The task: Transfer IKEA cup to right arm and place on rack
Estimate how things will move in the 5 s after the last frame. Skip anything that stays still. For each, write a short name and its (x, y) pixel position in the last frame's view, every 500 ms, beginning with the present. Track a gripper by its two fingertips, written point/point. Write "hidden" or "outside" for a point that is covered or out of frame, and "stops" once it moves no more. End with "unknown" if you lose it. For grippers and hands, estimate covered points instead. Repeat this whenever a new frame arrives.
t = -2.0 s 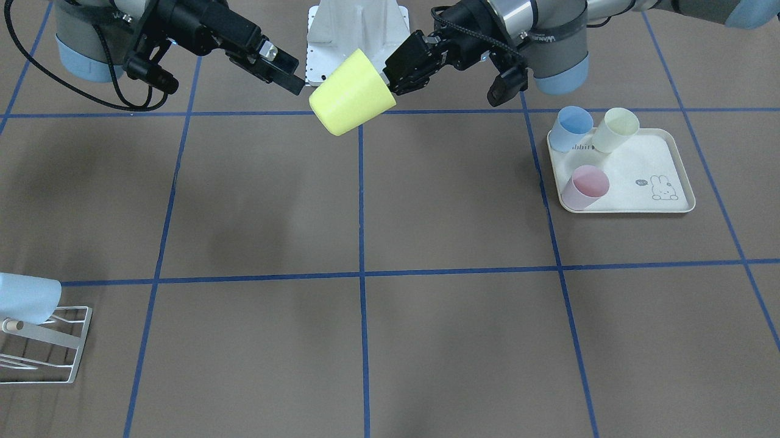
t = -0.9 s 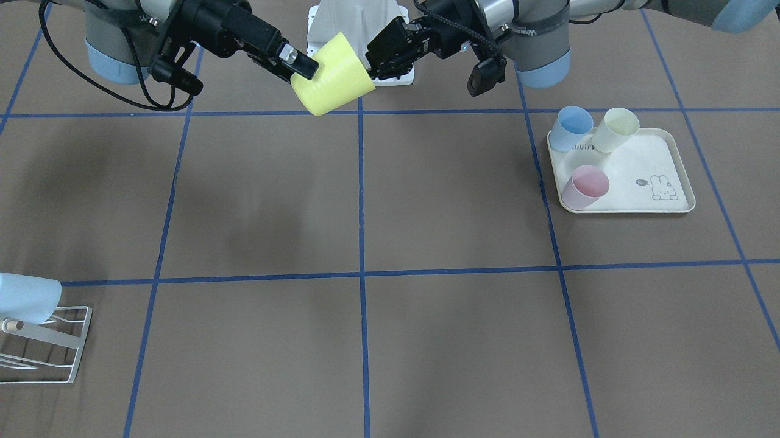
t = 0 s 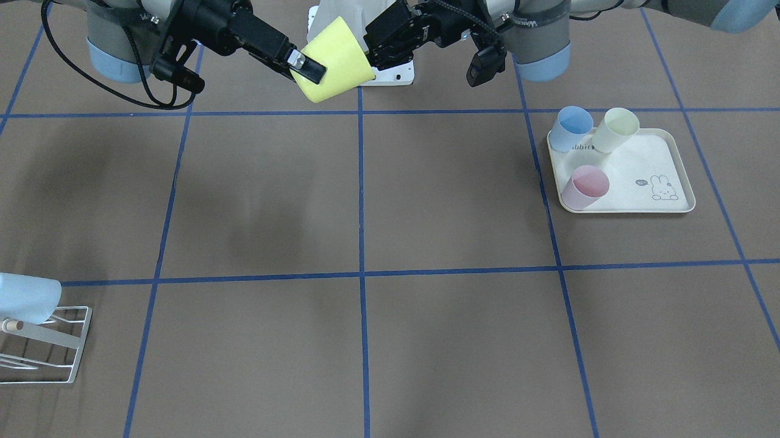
yellow cup: (334, 61) (328, 76) (263, 127) (154, 205) hidden hidden hidden hidden hidden hidden hidden
robot's left gripper: (342, 68)/(341, 65) (381, 76)/(376, 48) (467, 131)/(458, 106) (518, 166)/(502, 147) (523, 171)/(505, 155) (523, 174)/(506, 159) stops
robot's right gripper: (323, 76)/(329, 87) (320, 81)/(325, 93) (296, 133)/(287, 150) (160, 211)/(138, 224) outside outside outside outside outside outside outside

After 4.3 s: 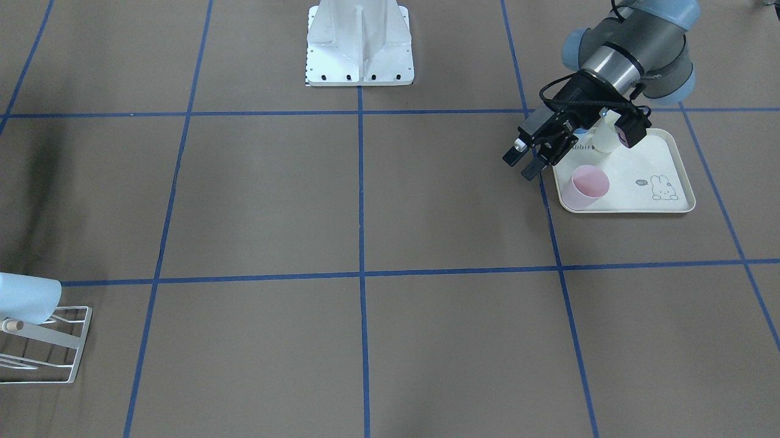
robot's left gripper: (524, 178)/(507, 164) (524, 178)/(507, 164) (524, 178)/(506, 164) (524, 177)/(506, 163) (565, 190)/(541, 176) (668, 187)/(632, 179) (685, 143)/(650, 138) (676, 126)/(643, 123) (656, 126)/(624, 123) (636, 125)/(622, 124) (662, 122)/(661, 122)
robot's right gripper: outside outside outside outside outside outside (30, 249)/outside (63, 237)/(15, 244) (67, 235)/(19, 241) (66, 234)/(19, 240) (72, 230)/(25, 239)

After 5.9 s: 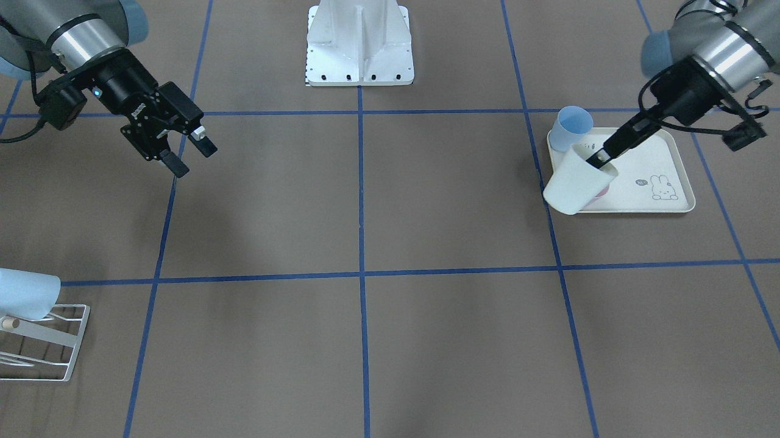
cream white cup: (579, 181) (451, 166) (414, 139) (385, 115) (362, 95) (357, 83) (352, 71) (350, 68) (328, 88) (254, 167) (179, 246)
robot's left gripper: (589, 169)/(588, 169) (456, 159)/(456, 159) (417, 136)/(417, 136) (378, 108)/(378, 108) (368, 94)/(368, 94) (362, 79)/(362, 79) (358, 73)/(358, 72) (355, 69)/(355, 69) (355, 71)/(355, 69) (380, 93)/(388, 75) (437, 154)/(435, 131)
robot's right gripper: (209, 156)/(182, 176) (284, 90)/(269, 116) (315, 67)/(310, 89) (330, 73)/(326, 90) (336, 76)/(334, 91) (337, 77)/(335, 91) (339, 78)/(337, 91) (339, 78)/(338, 90) (341, 79)/(341, 89) (314, 106)/(312, 119) (227, 226)/(208, 235)

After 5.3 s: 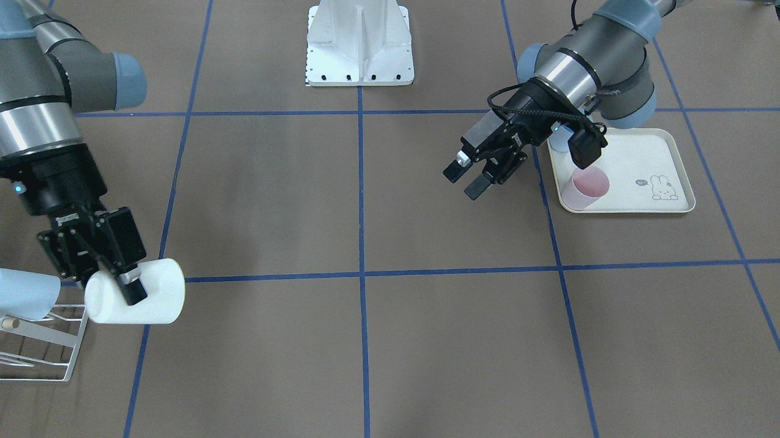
cream white cup: (135, 292) (42, 346) hidden hidden hidden hidden (10, 359) stops
robot's left gripper: (467, 195)/(448, 178) (543, 235)/(507, 229) (577, 238)/(535, 236) (581, 239)/(540, 237) (582, 239)/(540, 238) (596, 237)/(553, 235) (646, 218)/(600, 214) (658, 204)/(612, 202) (660, 205)/(615, 203) (669, 206)/(623, 204) (685, 189)/(641, 188)
robot's right gripper: (142, 297)/(111, 301) outside outside outside outside outside outside outside outside outside (20, 344)/outside

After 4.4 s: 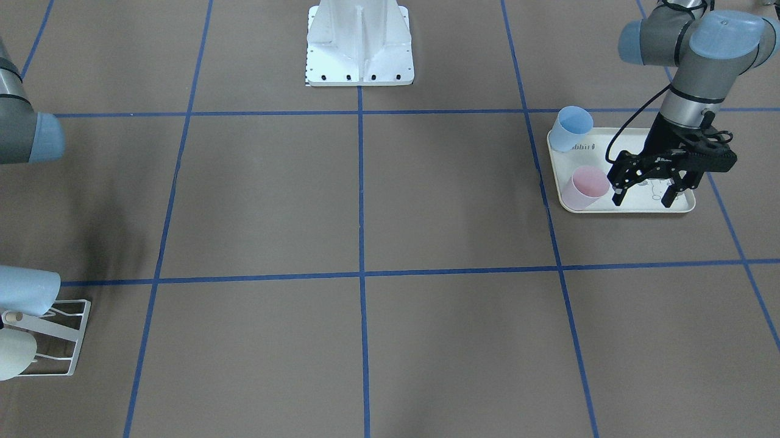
pink cup: (585, 187) (585, 187) (585, 187) (585, 187) (583, 186) (580, 185) (573, 181) (532, 170) (462, 154) (391, 138) (352, 122)
robot's left gripper: (664, 206)/(619, 204) (689, 192)/(644, 191) (662, 181)/(622, 181) (644, 192)/(605, 193) (622, 187)/(587, 188) (611, 185)/(587, 186) (592, 179)/(591, 179) (555, 174)/(554, 174) (472, 157)/(471, 157) (391, 140)/(390, 140) (362, 123)/(362, 122)
robot's right gripper: outside (16, 348)/outside (29, 314)/outside (38, 268)/outside (59, 260)/outside (74, 256)/(13, 257) (95, 242)/(37, 244) (132, 223)/(80, 226) (208, 172)/(165, 178) (254, 109)/(228, 124) (263, 85)/(255, 101)

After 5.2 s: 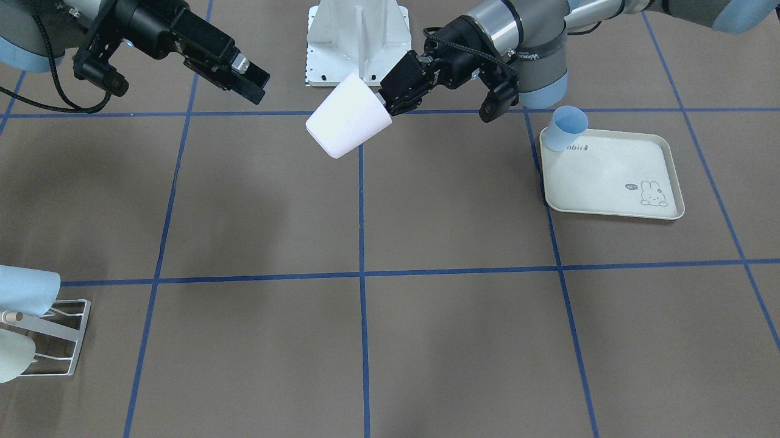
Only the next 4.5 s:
pink cup: (349, 117) (337, 104) (326, 91) (320, 82) (317, 75) (306, 75) (288, 87) (269, 98) (143, 204) (17, 311)
robot's left gripper: (358, 119)/(358, 118) (348, 106)/(348, 105) (336, 96)/(335, 95) (328, 88)/(328, 87) (325, 81)/(325, 80) (324, 77)/(323, 76) (326, 78)/(325, 67) (346, 95)/(346, 63) (381, 135)/(379, 107) (395, 160)/(387, 135)
robot's right gripper: (268, 83)/(263, 98) (285, 82)/(283, 93) (292, 83)/(289, 93) (300, 80)/(296, 89) (306, 79)/(300, 89) (308, 82)/(303, 90) (312, 84)/(308, 89) (276, 101)/(275, 110) (135, 223)/(121, 230) outside

